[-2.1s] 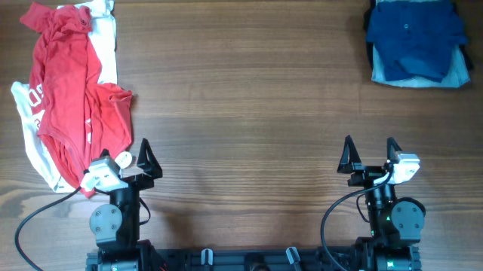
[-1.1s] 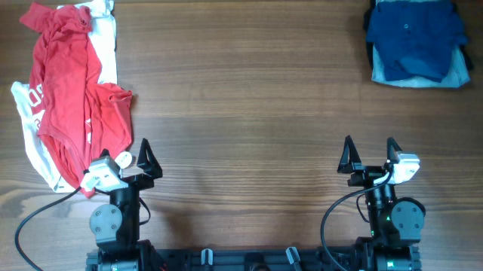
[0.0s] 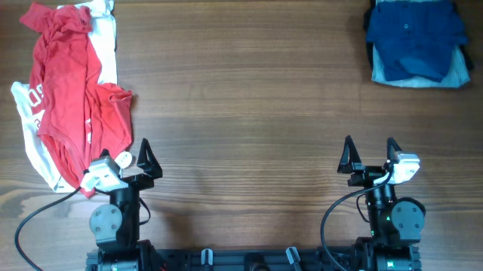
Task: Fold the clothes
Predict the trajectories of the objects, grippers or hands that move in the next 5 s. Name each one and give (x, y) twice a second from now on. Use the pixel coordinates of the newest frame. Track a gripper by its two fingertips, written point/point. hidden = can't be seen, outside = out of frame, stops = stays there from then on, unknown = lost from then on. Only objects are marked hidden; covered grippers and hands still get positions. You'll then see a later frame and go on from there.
robot's left gripper: (107, 150)/(144, 140) (109, 146)/(147, 139) (113, 139)/(152, 135) (111, 126)/(149, 115) (113, 117)/(150, 103) (73, 146)/(98, 121) (58, 154)/(81, 129) (60, 154)/(83, 132) (59, 156)/(76, 139) (62, 155)/(75, 142) (73, 150)/(75, 148)
robot's right gripper: (348, 137)/(387, 138) (351, 135)/(390, 135) (348, 113)/(389, 107) (325, 39)/(361, 25) (317, 25)/(349, 16) (302, 33)/(331, 27) (266, 46)/(293, 36) (264, 44)/(291, 34) (266, 43)/(294, 33) stops

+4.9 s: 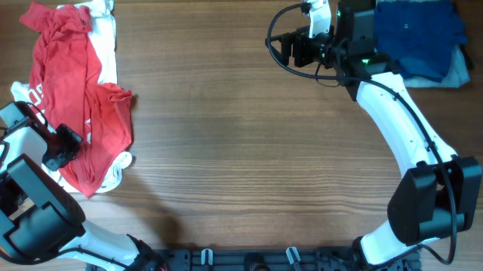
red soccer t-shirt: (77, 96) (78, 91) (86, 69) (143, 54) (155, 53) (168, 59) (168, 59) (192, 50) (227, 43) (242, 54) (250, 65)
robot's left gripper: (70, 152)/(74, 148) (69, 131)/(69, 131) (123, 45)/(123, 45) (216, 5)/(216, 5) outside outside outside outside outside (200, 44)/(200, 43) (197, 80)/(211, 79)
robot's right gripper: (267, 42)/(296, 32) (268, 36)/(295, 27) (274, 32)/(300, 27) (325, 29)/(346, 33) (277, 55)/(297, 39) (229, 73)/(243, 54) (221, 72)/(227, 65) (254, 47)/(255, 46) outside (325, 18)/(326, 18) (365, 23)/(365, 23)

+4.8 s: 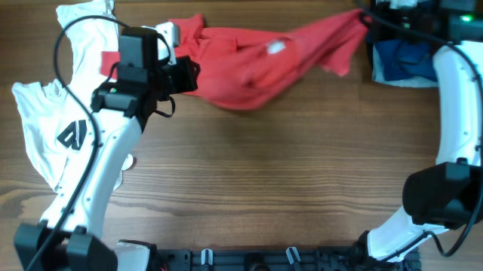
red soccer t-shirt: (246, 63) (255, 67) (261, 69) (261, 69) (261, 69) (261, 69) (260, 65) (253, 44) (247, 23) (249, 53) (250, 76)
robot's left gripper: (195, 70)/(200, 69) (201, 75)/(220, 77) (227, 73)/(249, 80) (227, 68)/(248, 75) (233, 66)/(253, 73) (239, 75)/(253, 79) (236, 68)/(236, 68) outside outside outside outside
robot's right gripper: (363, 17)/(364, 17) (362, 25)/(362, 25) (358, 26)/(358, 26) (358, 26)/(358, 26) (358, 26)/(358, 26) (358, 26)/(358, 26) (358, 24)/(358, 24) (366, 13)/(366, 13) outside outside outside

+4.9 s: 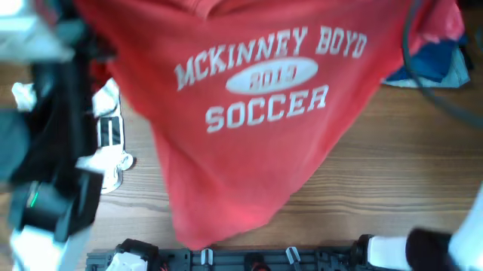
red soccer t-shirt: (253, 87) (239, 35) (233, 10) (240, 24) (241, 14) (241, 32) (257, 48) (268, 36) (271, 26) (268, 45) (262, 84)
robot's left gripper: outside outside outside outside outside outside outside outside outside (141, 20)/(141, 20) (145, 110)/(145, 110)
robot's right gripper: outside outside outside outside outside outside outside outside outside outside (376, 54)/(376, 54)

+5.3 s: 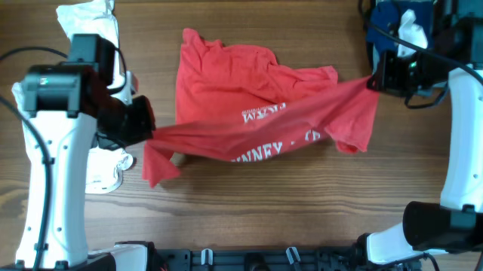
red soccer t-shirt: (255, 110) (255, 125) (252, 130) (252, 130) (252, 130) (254, 126) (263, 110) (266, 104) stops
robot's left gripper: (155, 136)/(155, 136) (201, 190)/(201, 190) (198, 215)/(234, 204) (191, 111)/(222, 101) (161, 92)/(193, 82) (161, 92)/(193, 81) (158, 82)/(191, 73) (154, 56)/(187, 50) (156, 19)/(188, 16) (175, 26)/(204, 29) (190, 31)/(218, 36)
robot's right gripper: (367, 88)/(367, 89) (352, 121)/(361, 124) (345, 101)/(364, 106) (335, 65)/(357, 67) (326, 69)/(342, 71) (328, 44)/(328, 44) outside outside (299, 23)/(326, 22) (302, 30)/(332, 28) (304, 34)/(334, 33)

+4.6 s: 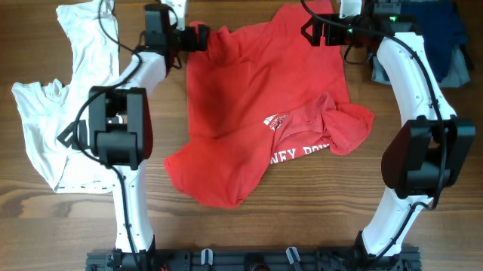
red soccer t-shirt: (266, 105) (266, 105) (266, 105) (266, 105) (265, 104) (237, 95) (226, 96) stops
robot's left gripper: (182, 28)/(210, 31) (185, 31)/(213, 36) (169, 29)/(195, 29) (186, 35)/(204, 35) (183, 40)/(183, 40) (127, 13)/(127, 13) (94, 32)/(118, 26) (93, 37)/(120, 27) (88, 44)/(116, 32) stops
robot's right gripper: (302, 31)/(332, 29) (304, 34)/(334, 33) (304, 34)/(335, 33) (304, 34)/(335, 33) (304, 35)/(335, 34) (306, 39)/(337, 38) (302, 70)/(333, 73) (282, 92)/(312, 97) (262, 111)/(284, 110) (276, 107)/(298, 107) (282, 105)/(296, 105)

